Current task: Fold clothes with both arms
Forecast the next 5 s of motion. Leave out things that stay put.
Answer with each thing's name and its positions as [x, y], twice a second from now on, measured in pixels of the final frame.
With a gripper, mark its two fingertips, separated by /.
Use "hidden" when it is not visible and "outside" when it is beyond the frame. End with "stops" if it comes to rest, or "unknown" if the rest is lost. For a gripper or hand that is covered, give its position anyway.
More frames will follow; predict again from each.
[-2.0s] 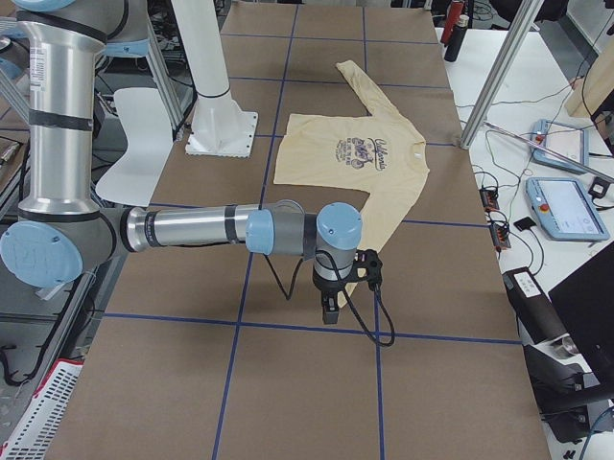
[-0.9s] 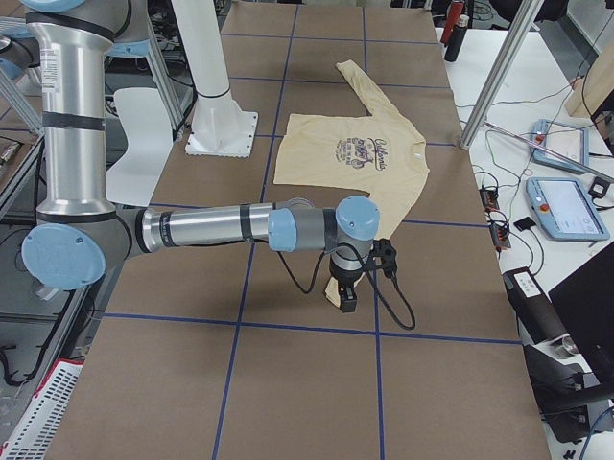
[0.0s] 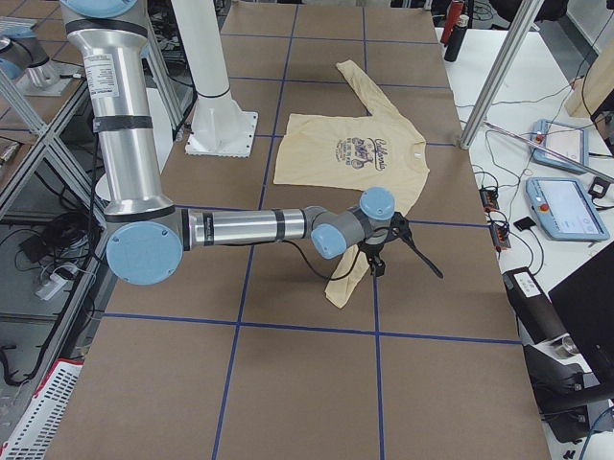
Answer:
robot's right gripper: [361, 249]/[372, 273] [351, 270]/[363, 295] [342, 278]/[352, 304] [340, 284]/[348, 305] [337, 286]/[345, 306] [334, 289]/[340, 310] [332, 291]/[338, 311] [333, 295]/[337, 309] [336, 297]/[337, 299] [342, 282]/[342, 283] [370, 231]/[371, 232]

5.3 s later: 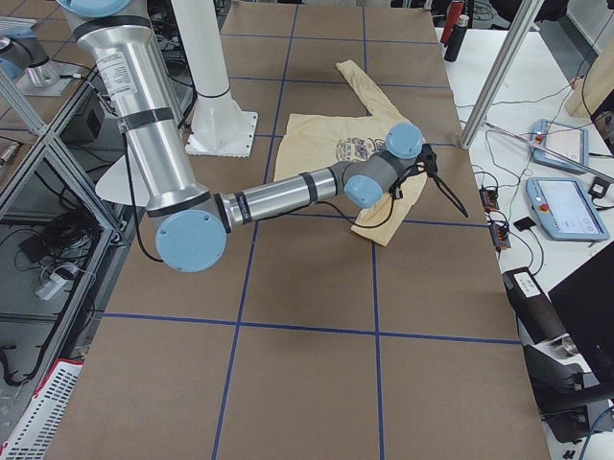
robot's left gripper: outside outside outside/[364, 0] outside/[364, 2] outside/[366, 2] outside/[368, 2] outside/[370, 2] [378, 13]/[375, 21] [366, 37]/[366, 45] [351, 50]/[352, 58] [347, 53]/[348, 61]
robot's right gripper: [388, 189]/[389, 190] [400, 125]/[401, 127] [399, 100]/[400, 101] [393, 100]/[393, 101] [384, 107]/[384, 108] [389, 98]/[392, 107] [390, 93]/[392, 110] [384, 110]/[385, 126] [375, 143]/[379, 160] [362, 163]/[369, 179] [351, 165]/[358, 183]

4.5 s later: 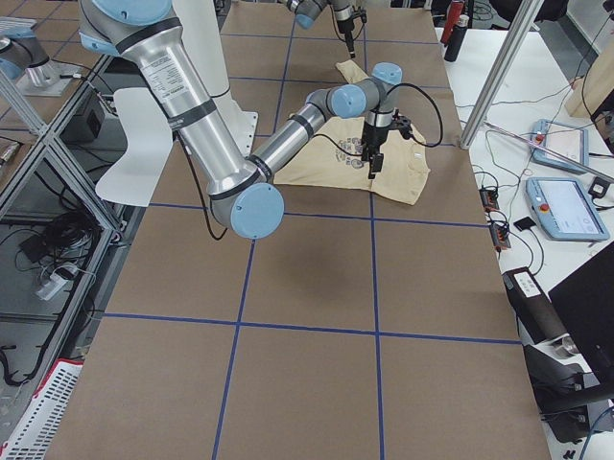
robot's left gripper: [352, 50]/[353, 58] [347, 53]/[348, 61] [347, 54]/[348, 63] [346, 57]/[346, 66] [346, 61]/[346, 67] [346, 63]/[346, 64] [346, 63]/[346, 63] [345, 64]/[345, 64] [359, 71]/[359, 71] [378, 83]/[378, 83] [378, 95]/[378, 95]
robot's right gripper: [363, 162]/[370, 179] [352, 165]/[358, 183] [349, 165]/[355, 183] [348, 164]/[354, 183] [348, 163]/[353, 182] [348, 163]/[354, 181] [348, 163]/[353, 182] [340, 169]/[346, 188] [328, 194]/[335, 214] [323, 208]/[330, 229] [323, 211]/[330, 232]

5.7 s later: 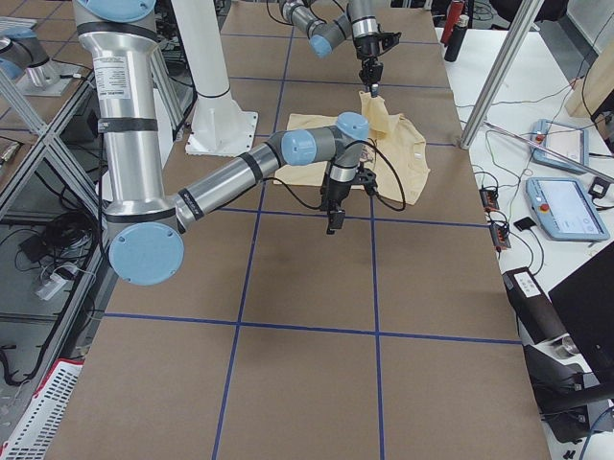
robot's left gripper: [374, 98]/[374, 98] [373, 118]/[374, 118] [365, 139]/[365, 139] [352, 151]/[356, 150] [350, 150]/[356, 148] [351, 140]/[357, 140] [335, 109]/[340, 110] [325, 85]/[329, 86] stops
robot's right gripper: [323, 212]/[330, 233] [323, 212]/[330, 234] [325, 213]/[331, 234] [326, 212]/[333, 233] [331, 204]/[338, 225] [337, 187]/[345, 208] [324, 169]/[327, 190] [300, 166]/[301, 185] [284, 164]/[282, 183] [279, 169]/[277, 186] [276, 172]/[274, 188]

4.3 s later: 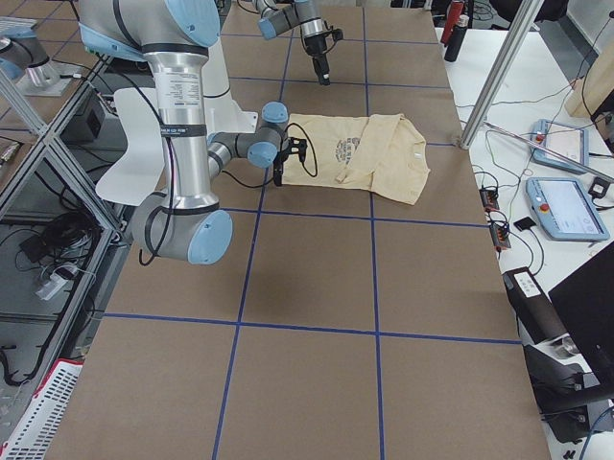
robot's left gripper: [323, 85]/[327, 86] [323, 85]/[327, 85] [323, 85]/[327, 86] [323, 86]/[327, 87] [323, 86]/[327, 88] [315, 91]/[318, 95] [297, 99]/[300, 107] [298, 109]/[300, 118] stops
robot's right gripper: [280, 167]/[279, 185] [276, 171]/[274, 188] [275, 176]/[273, 187] [274, 180]/[273, 184] [275, 178]/[275, 178] [278, 171]/[278, 171] [281, 168]/[281, 168] [284, 167]/[284, 167] stops

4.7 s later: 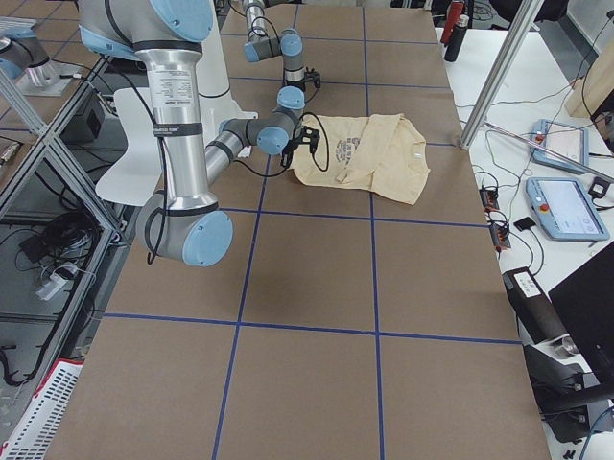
pale yellow long-sleeve shirt: [358, 154] [358, 154] [358, 154] [358, 154] [358, 154] [358, 154] [358, 154] [357, 152] [351, 151] [345, 150] [352, 151]
robot's left gripper: [299, 112]/[301, 121] [297, 111]/[298, 120] [294, 111]/[296, 120] [294, 111]/[296, 120] [294, 112]/[295, 120] [293, 115]/[294, 120] [293, 116]/[293, 117] [290, 105]/[290, 105] [283, 100]/[283, 100] [277, 99]/[277, 100] [293, 92]/[293, 92]
robot's right gripper: [286, 167]/[286, 167] [286, 166]/[286, 167] [286, 167]/[286, 167] [287, 167]/[287, 168] [288, 168]/[288, 168] [288, 168]/[288, 168] [289, 169]/[289, 169] [288, 167]/[288, 167] [272, 167]/[272, 167] [262, 160]/[262, 160] [293, 151]/[293, 151]

